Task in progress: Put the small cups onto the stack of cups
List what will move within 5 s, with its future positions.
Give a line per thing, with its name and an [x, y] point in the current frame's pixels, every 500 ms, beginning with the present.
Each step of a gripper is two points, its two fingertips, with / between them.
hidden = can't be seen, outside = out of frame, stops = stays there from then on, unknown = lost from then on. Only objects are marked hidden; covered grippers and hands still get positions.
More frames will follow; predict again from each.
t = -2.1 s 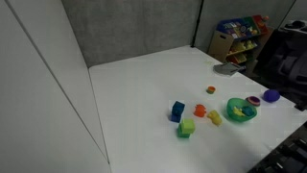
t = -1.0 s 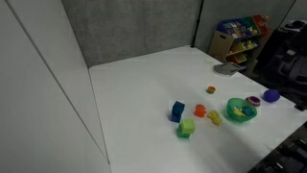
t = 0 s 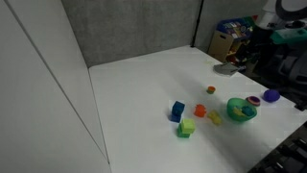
small orange and green nested cups: [211, 90] [211, 90] [211, 90] [211, 90] [211, 90] [211, 90] [212, 88] [216, 83] [228, 79] [239, 81] [245, 84]
gripper: [253, 64]/[238, 67] [236, 70]/[223, 72] [223, 75]/[211, 78] [216, 83]/[206, 85] [216, 85]/[205, 88] [217, 87]/[206, 89] [215, 88]/[208, 90] [218, 81]/[212, 83] [231, 76]/[224, 78] [247, 82]/[239, 84] [257, 87]/[249, 90]

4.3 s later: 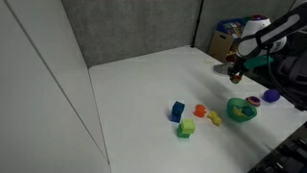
small orange and green nested cups: [236, 79] [242, 83] [248, 86] [254, 89] [258, 90] [259, 94] [259, 96] [257, 97] [256, 98] stops
gripper: [239, 78]/[232, 80] [255, 86]/[246, 89] [257, 87]/[249, 89] [259, 87]/[250, 90] [263, 90]/[254, 92] [263, 93]/[254, 94] [263, 95]/[255, 97] [262, 96]/[253, 98] [260, 96]/[251, 98] [261, 96]/[251, 97] [263, 94]/[250, 96]

